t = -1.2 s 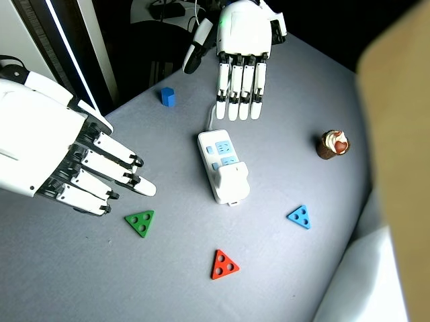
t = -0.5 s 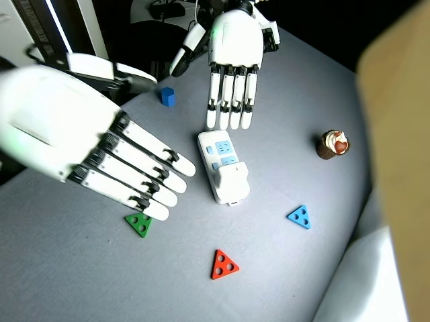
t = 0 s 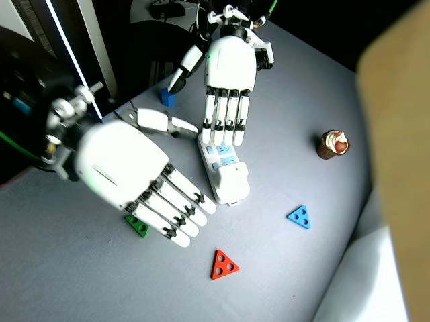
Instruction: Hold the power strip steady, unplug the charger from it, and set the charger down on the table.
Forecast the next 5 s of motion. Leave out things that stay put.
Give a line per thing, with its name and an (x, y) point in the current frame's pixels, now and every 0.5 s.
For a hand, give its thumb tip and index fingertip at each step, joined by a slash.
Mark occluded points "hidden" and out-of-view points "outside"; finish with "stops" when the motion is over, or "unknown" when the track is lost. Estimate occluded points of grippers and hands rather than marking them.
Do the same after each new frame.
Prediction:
white charger: (232, 180) (232, 180) (232, 180) (232, 180) hidden hidden hidden (208, 182) (204, 180) (197, 178) (191, 175)
left robot hand: (196, 133)/(213, 210) (199, 169)/(233, 222) (206, 168)/(241, 204) (217, 170)/(259, 188) (220, 174)/(253, 189) (218, 176)/(243, 188) (208, 180)/(235, 187) (198, 185)/(226, 186) (189, 183)/(217, 183) (182, 178)/(207, 179) (175, 173)/(197, 175)
right robot hand: (171, 91)/(206, 141) (169, 102)/(200, 152) (170, 105)/(202, 154) (169, 107)/(203, 155) (169, 107)/(203, 155) stops

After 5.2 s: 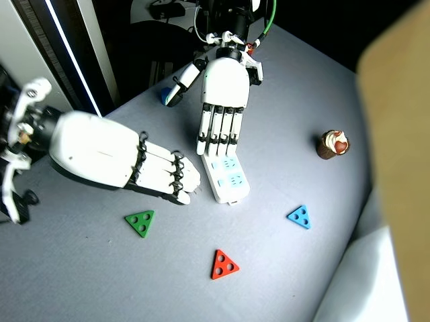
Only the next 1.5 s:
left robot hand: (172, 171)/(193, 173) (147, 168)/(168, 174) stops
right robot hand: (169, 104)/(200, 152) (172, 100)/(207, 150) (177, 89)/(221, 144) (177, 78)/(225, 135)

